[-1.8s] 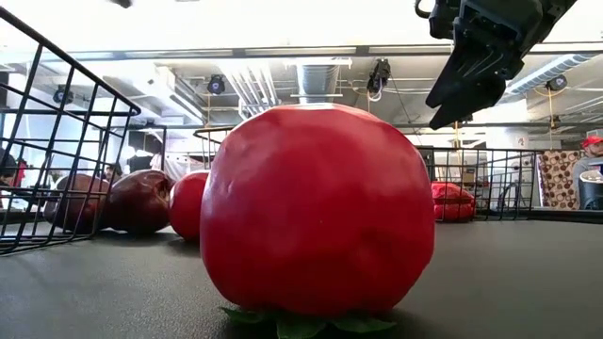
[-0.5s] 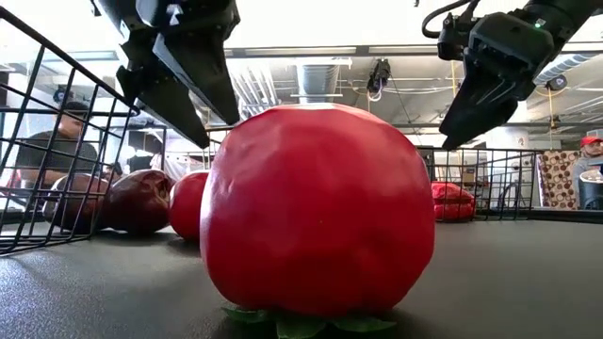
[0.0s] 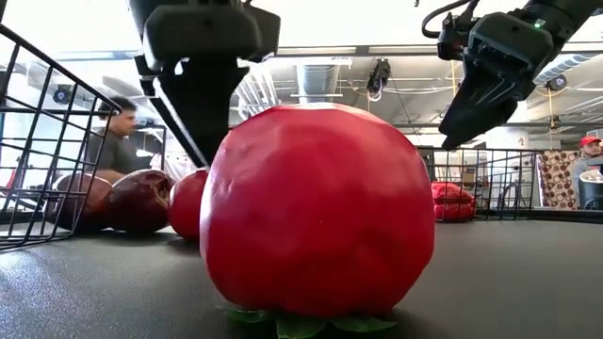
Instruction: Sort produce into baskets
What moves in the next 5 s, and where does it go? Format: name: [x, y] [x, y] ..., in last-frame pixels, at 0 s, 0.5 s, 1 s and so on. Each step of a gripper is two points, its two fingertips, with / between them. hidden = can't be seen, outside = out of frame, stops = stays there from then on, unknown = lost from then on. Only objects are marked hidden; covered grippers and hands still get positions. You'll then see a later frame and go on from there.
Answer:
left gripper: [218, 179]/[202, 169] [233, 195]/[211, 186] [248, 212]/[220, 202] [263, 218]/[234, 209] [277, 217]/[250, 209] [291, 217]/[266, 209] [306, 213]/[283, 206] [318, 186]/[294, 183] outside outside outside
right gripper: [441, 131]/[445, 149] [441, 131]/[445, 149] [441, 131]/[445, 149] [441, 131]/[445, 149] [441, 131]/[445, 149] [441, 131]/[445, 149] [441, 131]/[445, 150] [441, 112]/[446, 125] [440, 70]/[449, 73] [478, 5]/[529, 33] [509, 0]/[537, 0]

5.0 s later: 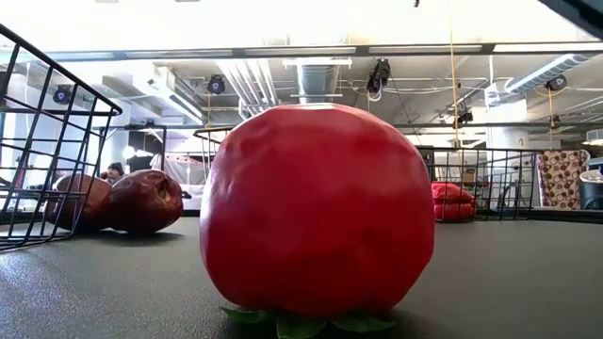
red tomato: hidden hidden [0, 44] [2, 100] [3, 185] [3, 196] stops
red tomato: [318, 213] [318, 213] [318, 213] [318, 213] [318, 213] [318, 213] [318, 213] [308, 215] [296, 218] hidden hidden
left gripper: outside outside outside outside outside outside [280, 52]/[250, 41] [315, 166]/[275, 136] [358, 309]/[306, 254] outside outside
right gripper: [509, 0]/[537, 0] [433, 13]/[444, 23] [428, 32]/[440, 45] [427, 32]/[439, 46] [427, 33]/[439, 46] [428, 36]/[440, 49] [437, 55]/[449, 69] [450, 85]/[462, 100] [464, 118]/[476, 133] [483, 116]/[497, 131] [475, 113]/[488, 127]

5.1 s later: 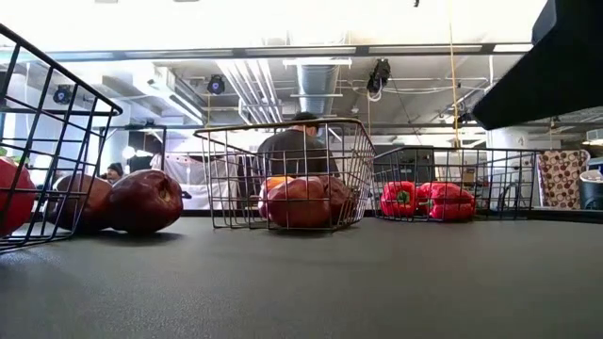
dark red apple: [145, 202] [145, 202] [145, 202] [144, 202] [143, 202] [138, 202] [117, 202] [105, 202] [120, 188] [192, 122] [264, 56]
black wire basket: [28, 149] [28, 149] [28, 149] [26, 148] [25, 148] [22, 148] [14, 148] stops
left gripper: outside outside outside outside outside [150, 186]/[153, 184] [135, 195]/[142, 191] [127, 201]/[135, 196] [141, 188]/[146, 184] [211, 121]/[202, 118] [281, 54]/[258, 52]
right gripper: [472, 112]/[484, 126] [449, 105]/[460, 119] [433, 97]/[441, 117] [445, 86]/[443, 134] [456, 75]/[446, 151] [466, 66]/[449, 165] [466, 68]/[449, 165] [466, 70]/[449, 166] [466, 70]/[449, 166] outside outside

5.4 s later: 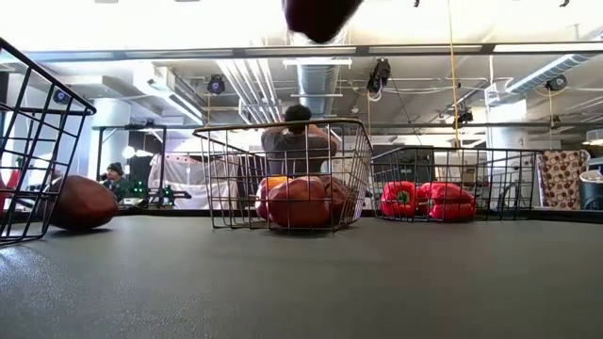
dark red apple: [321, 3] [290, 109] [266, 176] [250, 196] [248, 196] [242, 197] stops
gold wire basket: [286, 173] [286, 173] [285, 173] [284, 172] [283, 173] [280, 174] [279, 174] [272, 174] stops
brownish red apple: [301, 202] [301, 202] [308, 202] [308, 202] [304, 202] [287, 202] stops
red and yellow apple: [281, 199] [281, 199] [280, 198] [280, 198] [279, 198] [273, 198] stops
left gripper: [337, 0]/[303, 0] [311, 99]/[280, 103] [302, 117]/[278, 126] [257, 84]/[248, 95] [151, 131]/[148, 128] [98, 182]/[90, 181] [85, 198]/[76, 191] [87, 218]/[83, 206] [167, 150]/[158, 152] [136, 164]/[127, 161] [106, 179]/[97, 170]
right gripper: outside outside outside [453, 132]/[471, 152] [295, 136]/[329, 159] [288, 173]/[309, 177] [335, 204]/[339, 200] [418, 252]/[407, 237] [429, 254]/[414, 232] stops

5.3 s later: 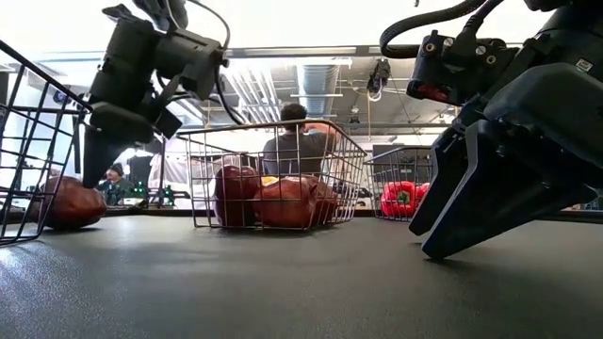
dark red apple: [238, 197] [240, 197] [240, 196] [245, 196] [247, 196] [286, 194] [312, 195] [316, 195] stops
brownish red apple: [69, 202] [69, 202] [69, 202] [76, 202] [88, 200] [190, 131] [250, 62] [300, 81] [313, 153] [314, 169] [314, 169]
black wire basket: [7, 149] [7, 149] [7, 149] [7, 149] [7, 149] [18, 147] stops
gold wire basket: [272, 174] [272, 174] [272, 174] [274, 174] [275, 174] [319, 175] [337, 175] stops
brownish red apple: [286, 202] [288, 202] [289, 202] [293, 202] [295, 202] [341, 202] [367, 202] [371, 202] stops
red and yellow apple: [269, 199] [270, 199] [269, 198] [272, 198] [273, 199] [287, 199] [295, 199] stops
left gripper: [88, 187]/[78, 175] [71, 199]/[71, 188] [63, 203]/[67, 192] [74, 201]/[76, 192] [87, 204]/[90, 194] [186, 122]/[176, 120] [250, 50]/[228, 53] [303, 76]/[279, 76] [327, 84]/[305, 93] [298, 73]/[280, 83] [255, 63]/[244, 76]
right gripper: [428, 254]/[413, 232] [428, 254]/[413, 232] [428, 254]/[413, 232] [428, 254]/[413, 232] [426, 253]/[412, 231] [423, 253]/[411, 230] [423, 253]/[411, 230] [423, 253]/[411, 230] [414, 252]/[405, 228] [371, 212]/[373, 205] [309, 130]/[318, 133]

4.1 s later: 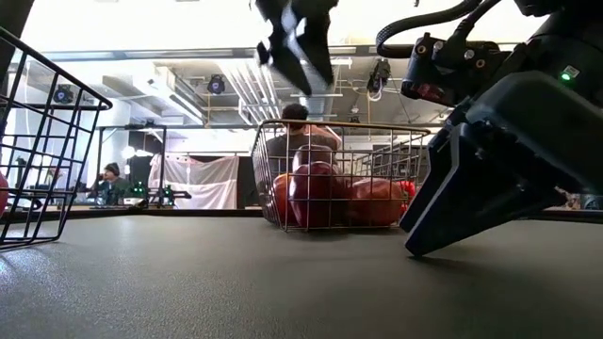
left gripper: [331, 84]/[309, 95] [290, 70]/[273, 80] [245, 57]/[236, 73] [207, 40]/[208, 62] [186, 40]/[194, 65] [161, 33]/[182, 60] [160, 12]/[185, 48] [121, 15]/[153, 50] [123, 39]/[156, 69] [125, 55]/[158, 82] [125, 64]/[158, 89]
right gripper: [412, 251]/[403, 228] [361, 203]/[365, 200] [303, 103]/[311, 107] [323, 28]/[328, 36] [418, 42]/[421, 56] [487, 8]/[492, 17] [516, 0]/[520, 6] [511, 24]/[517, 34] [488, 81]/[494, 87] [487, 92]/[493, 98] [498, 77]/[504, 84]

